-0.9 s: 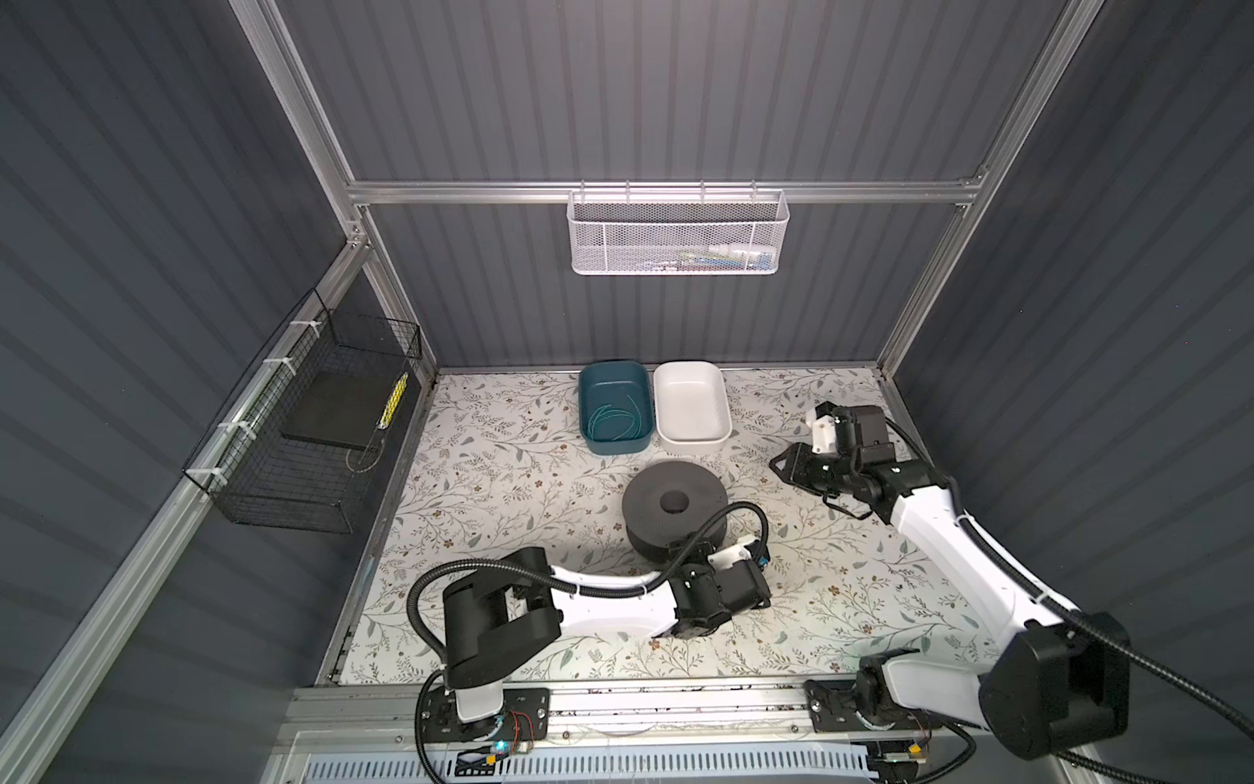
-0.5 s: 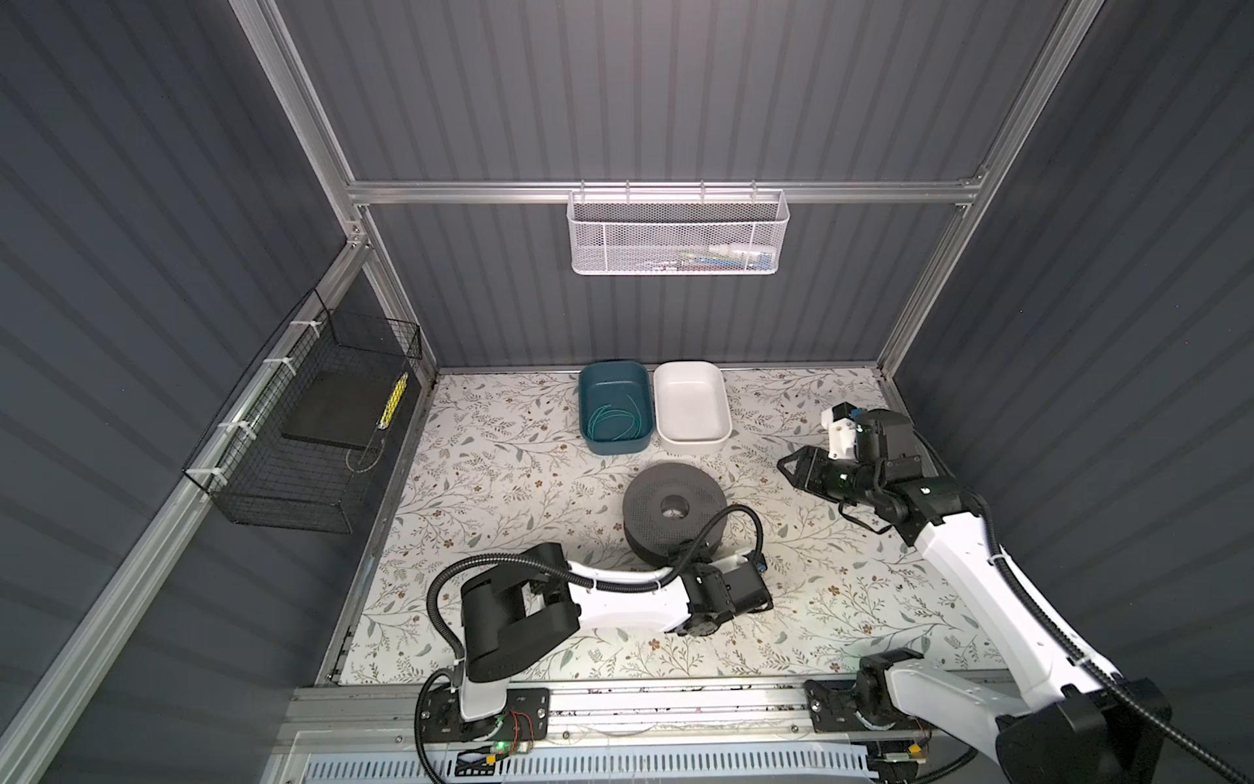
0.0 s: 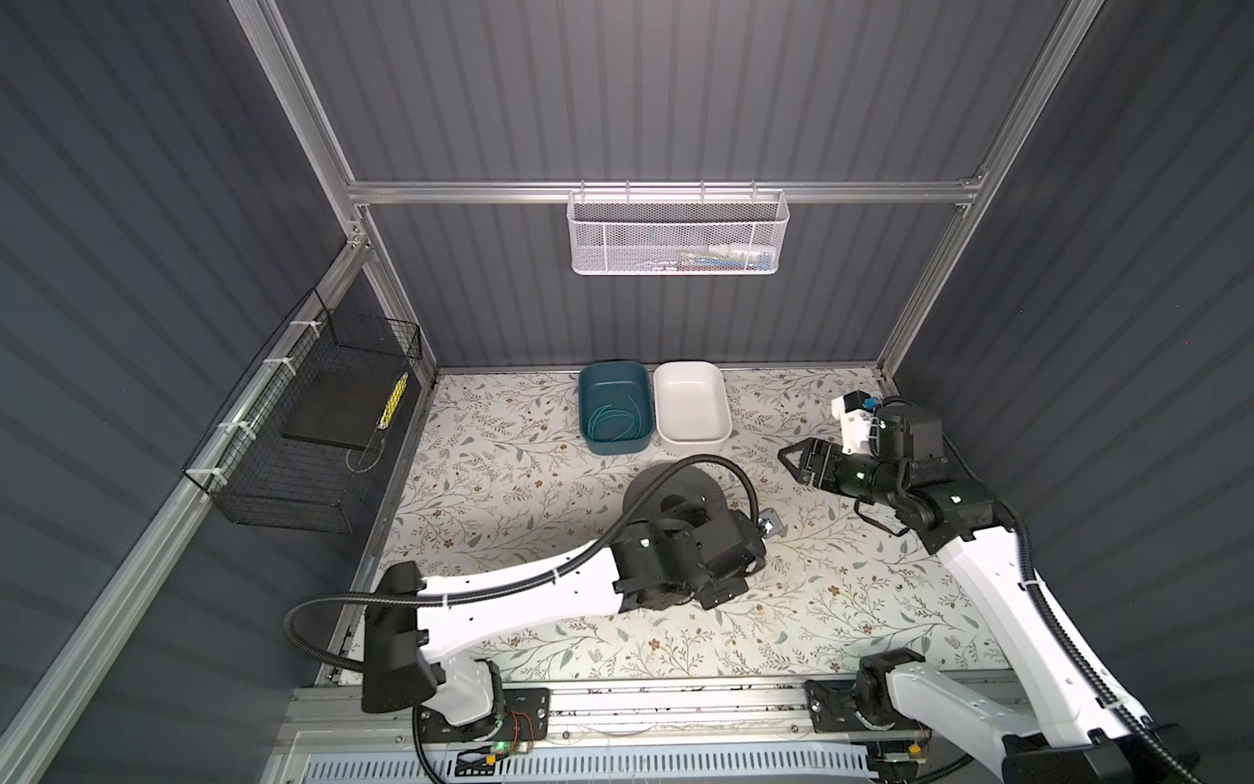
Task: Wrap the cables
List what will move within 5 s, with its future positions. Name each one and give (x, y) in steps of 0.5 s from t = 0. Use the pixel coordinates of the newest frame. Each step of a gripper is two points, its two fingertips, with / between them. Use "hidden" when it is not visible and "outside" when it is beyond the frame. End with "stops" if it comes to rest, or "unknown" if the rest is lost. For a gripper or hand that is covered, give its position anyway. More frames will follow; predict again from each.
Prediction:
left gripper: (729, 514)/(766, 547) (549, 510)/(633, 535) (523, 514)/(595, 526) (504, 508)/(562, 514) (489, 494)/(547, 496) (493, 487)/(548, 488) (488, 477)/(540, 474) stops
right gripper: (780, 457)/(792, 447) (778, 465)/(792, 455) (791, 471)/(826, 467) (801, 474)/(854, 476) (804, 481)/(857, 481) (805, 486)/(858, 486) (804, 486)/(854, 486) (801, 482)/(848, 484) (806, 468)/(852, 473) (819, 456)/(865, 465) (820, 457)/(865, 465)

